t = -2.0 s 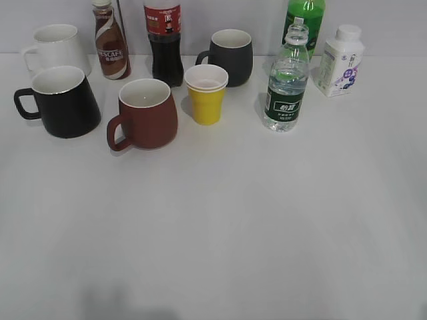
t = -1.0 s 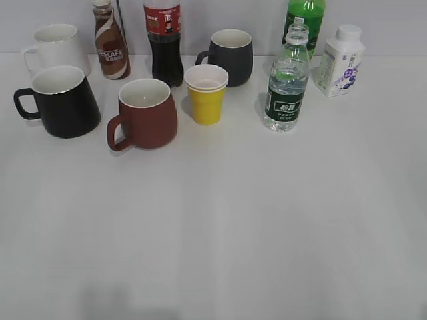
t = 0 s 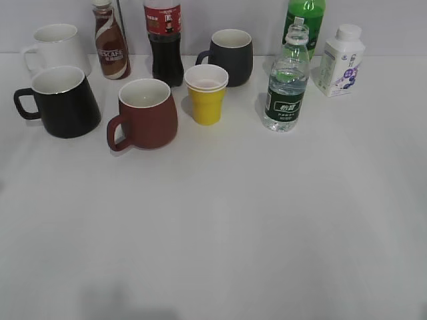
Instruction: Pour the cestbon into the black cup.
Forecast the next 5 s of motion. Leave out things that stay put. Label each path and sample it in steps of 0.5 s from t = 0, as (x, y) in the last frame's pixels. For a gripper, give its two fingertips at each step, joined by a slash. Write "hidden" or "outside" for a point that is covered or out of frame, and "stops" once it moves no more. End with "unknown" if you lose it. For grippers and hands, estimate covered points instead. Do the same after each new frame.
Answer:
black mug with white interior: (61, 102) (61, 102) (61, 102) (62, 101) (64, 100) (59, 96) (48, 64) (42, 42) (39, 32) (41, 33) (43, 34)
robot's left gripper: outside outside/(11, 126) (9, 111)/(30, 110) (20, 101)/(33, 101) (30, 97)/(33, 97) (22, 97)/(25, 97) (5, 64)/(8, 64) outside outside outside outside
robot's right gripper: outside outside outside outside outside outside outside (374, 60)/(399, 55) (400, 105)/outside (304, 87)/(349, 75) (276, 93)/(317, 89)

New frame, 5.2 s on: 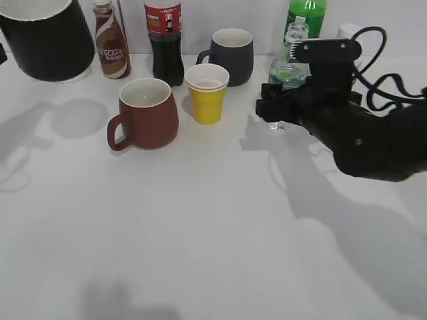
black mug with white interior: (43, 34) (63, 47) (99, 76) (149, 115) (171, 133) (171, 132) (171, 130) (119, 75) (67, 44) (71, 86) (75, 101)
clear Cestbon water bottle: (287, 80) (273, 78) (263, 64) (255, 41) (251, 22) (249, 26) (245, 41) (275, 41) (305, 33) (309, 37) (311, 44)
robot's left gripper: outside (6, 16)/(9, 17) (96, 75)/(98, 76) (132, 103)/(135, 104) (132, 103)/(134, 105) (132, 103)/(134, 104) (132, 102)/(134, 104) (108, 61)/(111, 62) (17, 24)/(20, 24) (35, 83)/(38, 83) (39, 101)/(42, 101)
robot's right gripper: (268, 91)/(307, 88) (272, 90)/(298, 88) (249, 62)/(271, 36) (246, 56)/(253, 19) (245, 24)/outside (245, 13)/outside (242, 52)/(246, 13) (237, 37)/(264, 18) (289, 34)/(318, 27) (289, 41)/(319, 33) (289, 43)/(319, 36)

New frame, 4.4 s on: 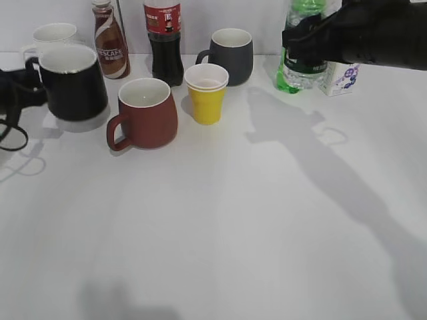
black mug with white interior: (70, 83) (75, 100) (75, 103) (75, 105) stops
clear Cestbon water bottle: (308, 36) (310, 41) (312, 56) (313, 72) (307, 88) (306, 92) stops
robot's left gripper: (32, 76)/(35, 76) (39, 95)/(41, 95) (34, 108)/(43, 108) (13, 104)/(30, 104) outside/(3, 79) outside outside outside outside stops
robot's right gripper: (289, 39)/(319, 32) (289, 43)/(319, 36) (289, 43)/(319, 36) (294, 66)/(322, 61) (288, 101)/(313, 98) (287, 71)/(325, 65) (352, 13)/(405, 0) outside (175, 60)/outside outside outside

